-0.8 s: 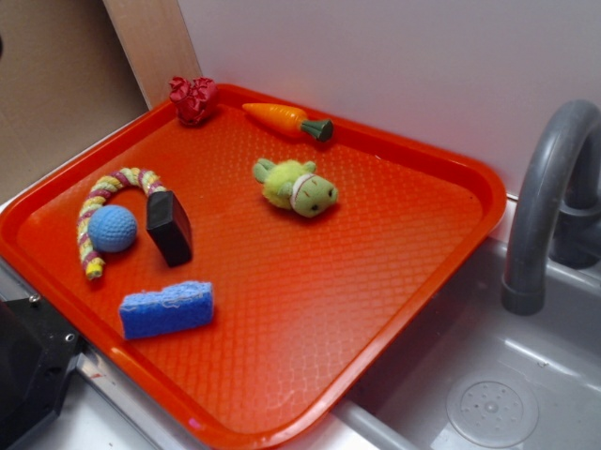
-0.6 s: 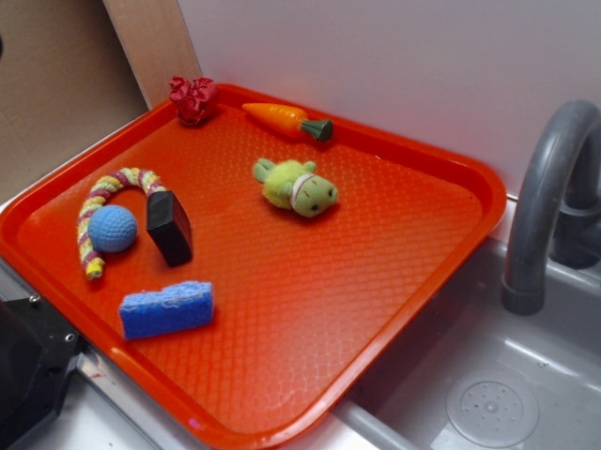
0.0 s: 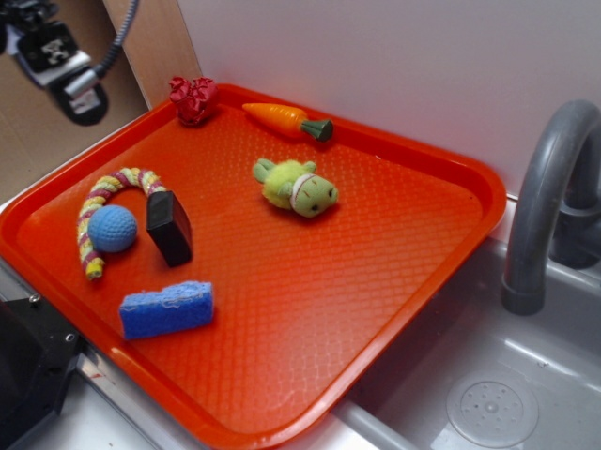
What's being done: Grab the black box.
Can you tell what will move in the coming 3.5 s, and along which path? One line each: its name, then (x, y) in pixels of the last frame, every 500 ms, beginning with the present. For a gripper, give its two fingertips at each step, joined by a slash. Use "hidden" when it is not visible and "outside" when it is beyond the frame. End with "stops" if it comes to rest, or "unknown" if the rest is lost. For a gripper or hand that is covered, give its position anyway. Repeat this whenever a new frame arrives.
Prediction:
black box: (169, 228) (169, 228) (169, 228) (169, 228) (169, 226) (158, 203) (88, 64) hidden
blue dimpled ball: (113, 229) (113, 229) (113, 229) (113, 229) (116, 226) (120, 221) (127, 213) (127, 211)
robot's right gripper: (59, 80)/(91, 104) (115, 96)/(149, 118) (125, 163)/(189, 158) (121, 229)/(189, 199) (142, 250)/(208, 224) (159, 232)/(203, 222) (103, 83)/(139, 85) outside/(90, 4)

